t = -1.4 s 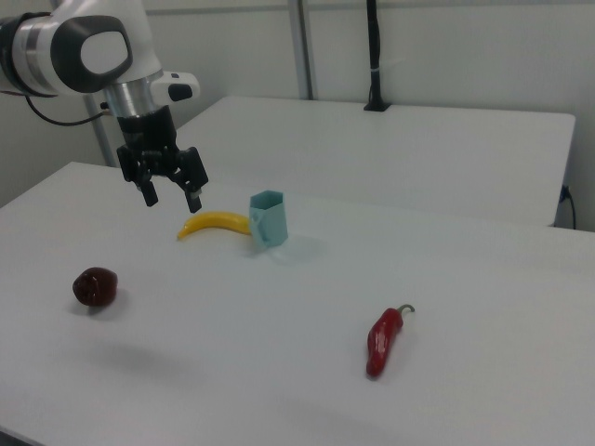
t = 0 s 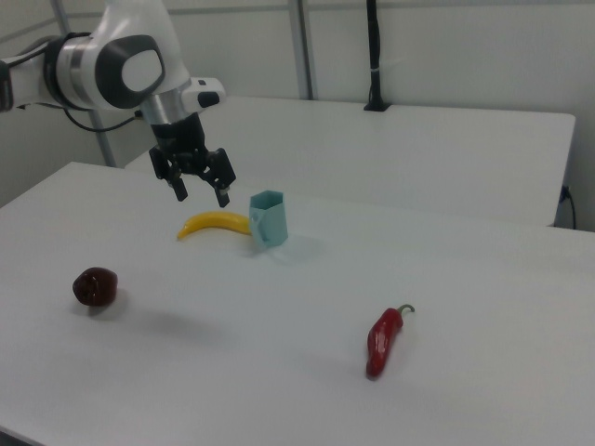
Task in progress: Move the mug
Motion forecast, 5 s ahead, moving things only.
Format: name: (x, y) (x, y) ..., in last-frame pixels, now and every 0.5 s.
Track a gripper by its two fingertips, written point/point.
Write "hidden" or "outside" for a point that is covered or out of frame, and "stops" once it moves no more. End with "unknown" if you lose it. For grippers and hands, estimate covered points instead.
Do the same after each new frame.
light blue mug: (268, 219) (268, 219) (268, 219) (268, 219) (268, 219) (268, 219) (269, 218) (269, 218) (272, 214) (252, 237) (229, 262)
gripper: (224, 205)/(185, 200) (250, 206)/(213, 201) (261, 219)/(226, 213) (268, 236)/(235, 230) (269, 240)/(242, 235) (266, 243)/(248, 238) (265, 242)/(252, 239) (264, 238)/(255, 236) (266, 231)/(258, 230) (250, 221)/(242, 220) (209, 279)/(200, 277)

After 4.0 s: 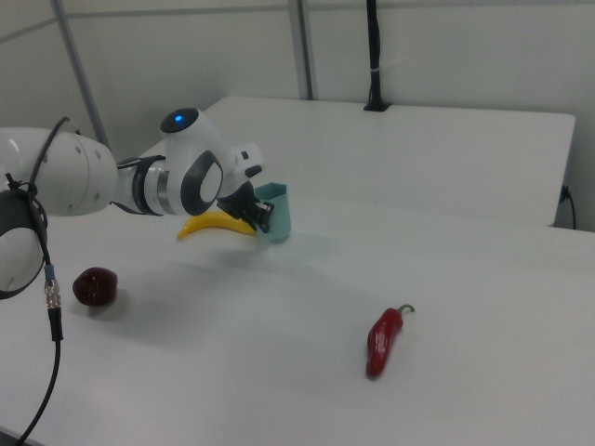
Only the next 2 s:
light blue mug: (272, 214) (249, 239) (226, 264) (207, 286) (205, 290)
gripper: (266, 229)/(258, 228) (247, 224)/(238, 222) (207, 284)/(198, 282) (198, 304)/(188, 302) (193, 316)/(163, 310)

